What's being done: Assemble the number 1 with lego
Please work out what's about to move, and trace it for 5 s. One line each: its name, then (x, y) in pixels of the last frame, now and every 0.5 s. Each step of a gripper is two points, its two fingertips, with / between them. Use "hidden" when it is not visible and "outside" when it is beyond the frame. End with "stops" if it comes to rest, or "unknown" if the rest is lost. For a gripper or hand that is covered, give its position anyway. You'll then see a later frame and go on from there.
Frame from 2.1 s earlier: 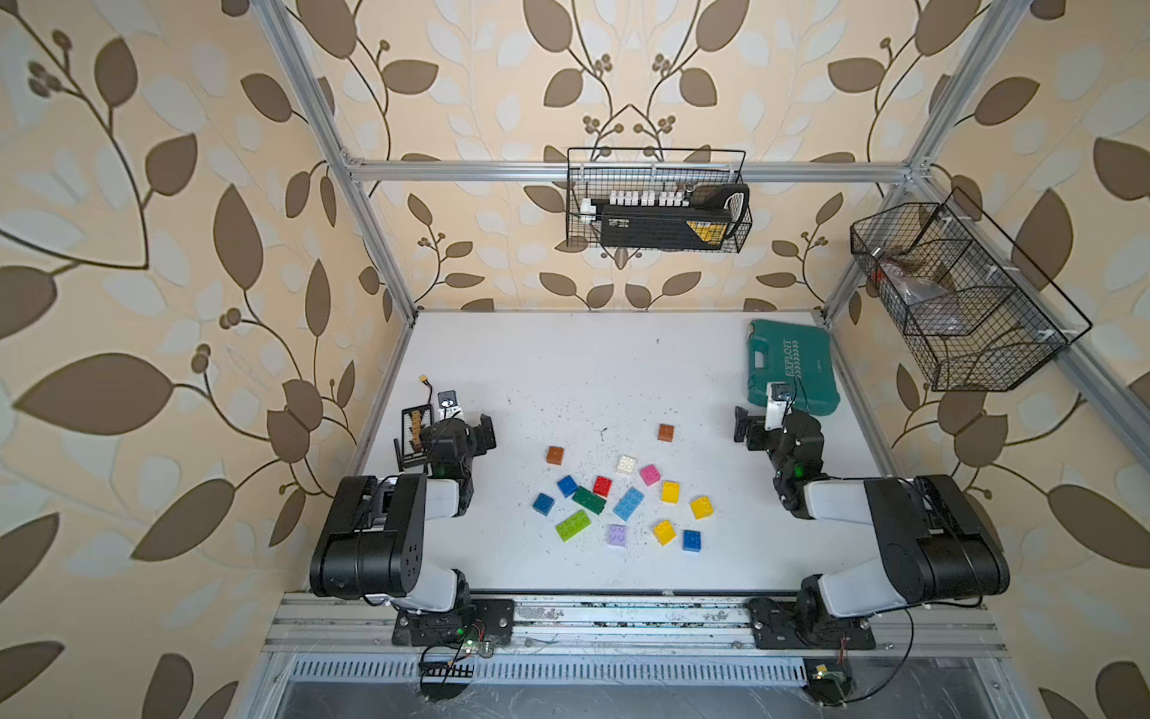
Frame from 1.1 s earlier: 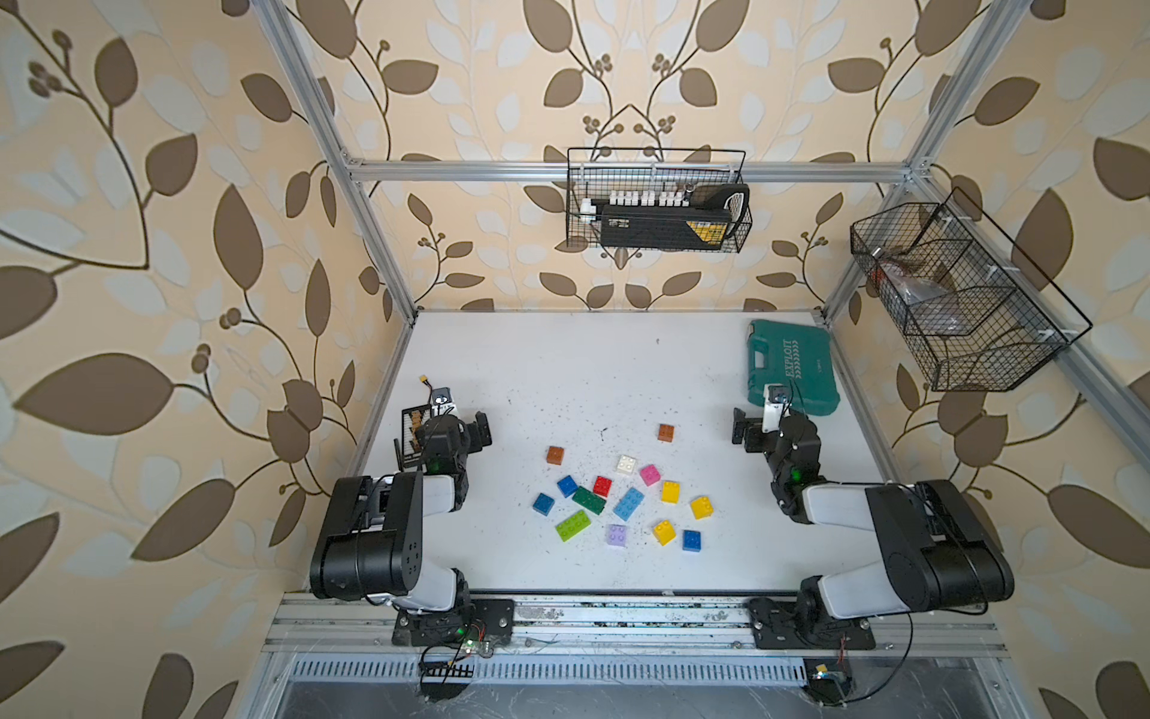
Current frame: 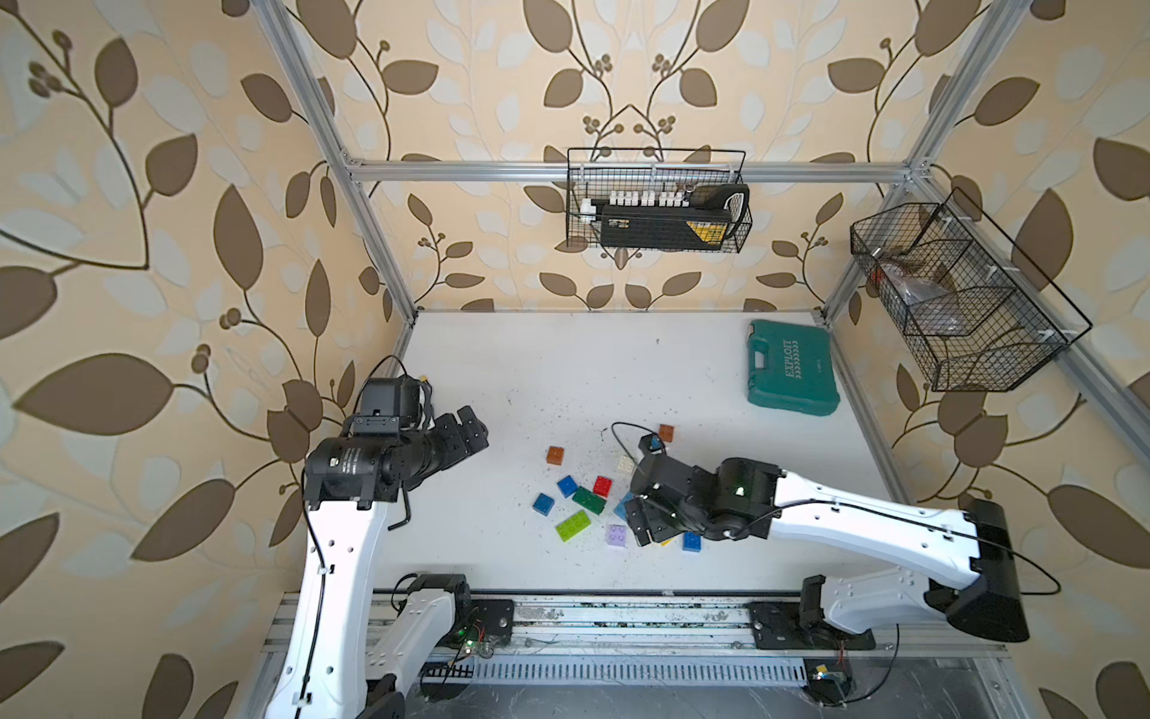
long light blue brick: (627, 503) (627, 503) hidden hidden (616, 498) (620, 498) hidden hidden hidden hidden (628, 472)
robot's left gripper: (437, 458)/(486, 430) (464, 472)/(508, 448) (469, 464)/(512, 444) stops
robot's right gripper: (629, 519)/(674, 502) (617, 505)/(658, 510) (618, 511)/(659, 521) (606, 505)/(643, 516) (601, 492)/(622, 496) (605, 493)/(634, 494) (610, 493)/(639, 494) (605, 516)/(638, 514) (633, 490)/(666, 491) (616, 479)/(649, 485) (612, 452)/(643, 458)

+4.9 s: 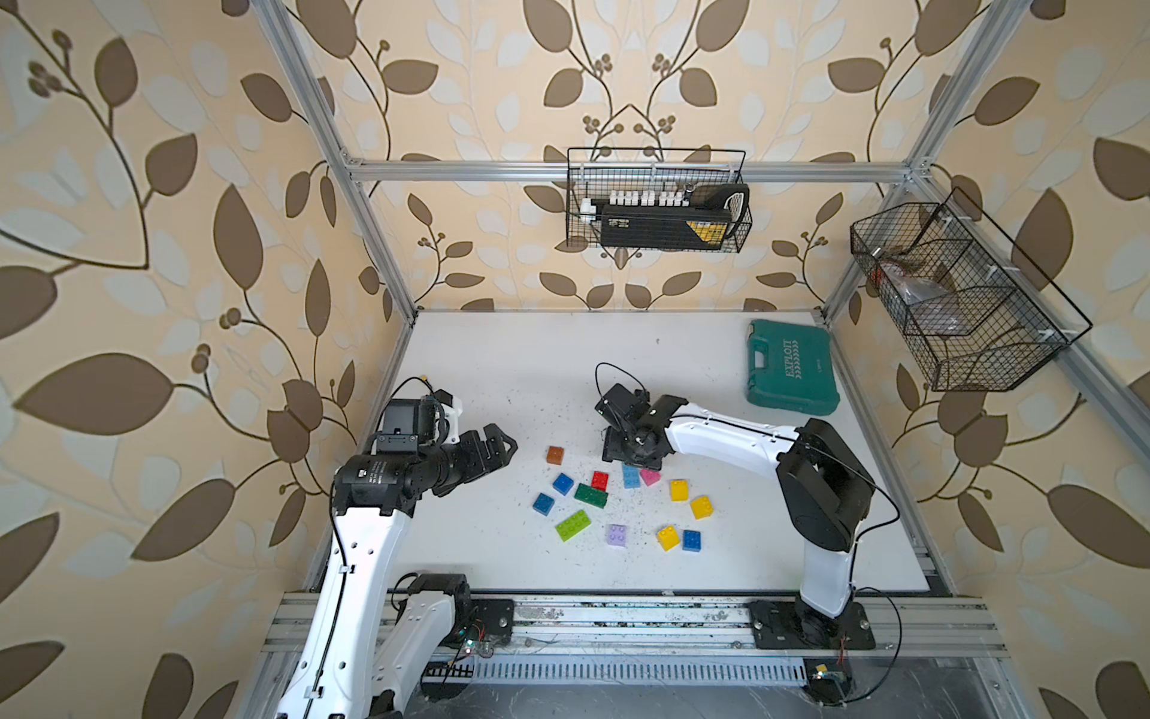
red square brick: (598, 480) (598, 480) (598, 480) (598, 480) (598, 480) hidden hidden hidden (591, 482) (584, 483) (571, 485)
long dark green brick: (589, 494) (589, 494) (589, 494) (589, 494) (589, 494) (582, 491) (573, 488) (566, 485) (562, 485) (559, 489) (550, 491)
blue square brick: (562, 482) (562, 482) (562, 482) (562, 482) (562, 482) (556, 481) (549, 479) (542, 478) (539, 476) stops
robot's right gripper: (609, 453)/(641, 460) (588, 440)/(618, 444) (582, 437)/(614, 440) (600, 438)/(630, 443) (583, 468)/(613, 470) (601, 490)/(618, 491) (597, 505)/(613, 505) (560, 488)/(579, 488) (583, 479)/(614, 480) (563, 478)/(595, 478) (580, 458)/(613, 460)

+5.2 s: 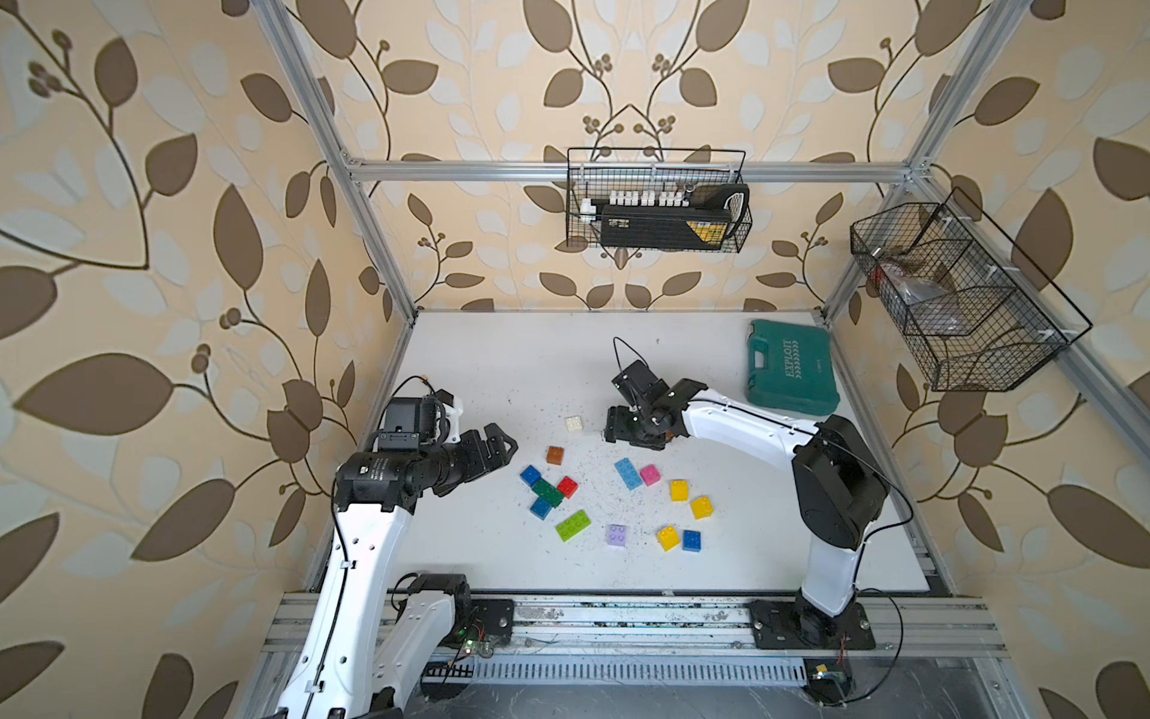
lilac square brick: (616, 534) (616, 534) (616, 534) (616, 534) hidden hidden hidden hidden hidden (620, 482) hidden
robot's right gripper: (605, 434)/(637, 440) (600, 454)/(631, 457) (578, 476)/(609, 475) (581, 469)/(614, 467) (602, 528)/(637, 528) (604, 534)/(632, 537) (614, 535)/(627, 536) (627, 479)/(640, 480) (616, 484)/(628, 484) stops

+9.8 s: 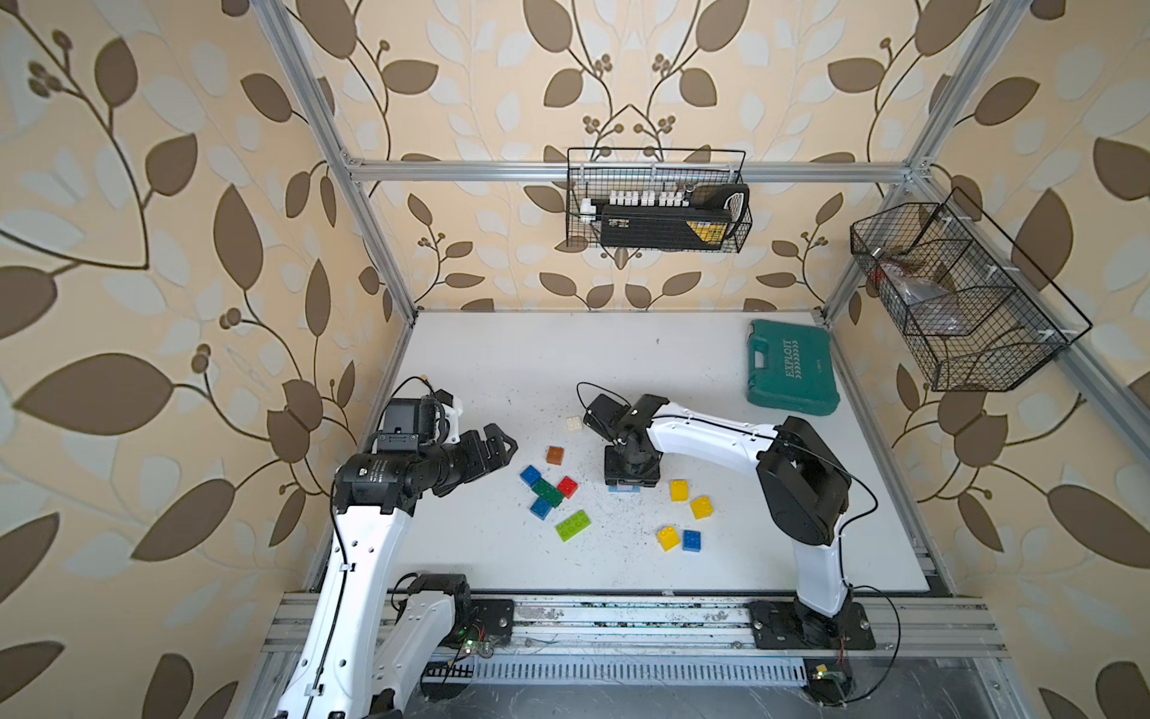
brown square brick: (555, 455) (555, 455) (555, 455) (555, 455) (555, 455) (555, 455) (557, 455) (571, 455) (571, 455) (577, 455) (617, 456)
robot's left gripper: (473, 466)/(515, 445) (473, 466)/(515, 445) (503, 478)/(545, 460) (527, 504)/(568, 485) (531, 459)/(569, 441) (535, 454)/(572, 447) (543, 459)/(577, 453) (562, 462)/(595, 456) (564, 456)/(588, 450) (566, 458)/(581, 455) (604, 457)/(620, 455)
robot's right gripper: (613, 482)/(638, 483) (641, 465)/(670, 471) (685, 506)/(716, 511) (695, 504)/(726, 508) (695, 497)/(724, 499) (688, 495)/(716, 496) (682, 491)/(708, 493) (685, 489)/(711, 491) (686, 488)/(712, 490) (686, 489)/(711, 490) (694, 482)/(741, 488)

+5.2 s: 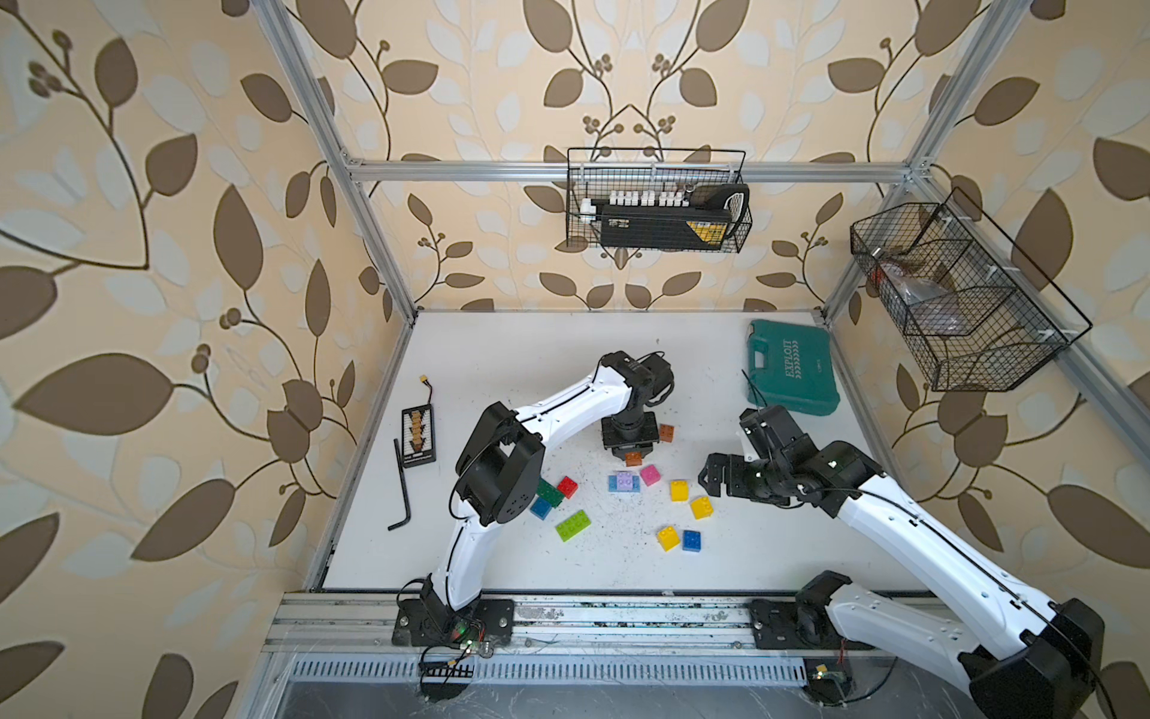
brown square brick: (632, 457) (628, 469) (625, 476) (625, 476) (625, 477) (624, 478) (621, 476) stops
robot's left gripper: (625, 457)/(641, 455) (621, 473)/(636, 472) (620, 479)/(635, 478) (620, 479)/(635, 478) (619, 480)/(634, 480) (618, 479)/(633, 478) (616, 479)/(632, 479) (612, 473)/(628, 474) stops

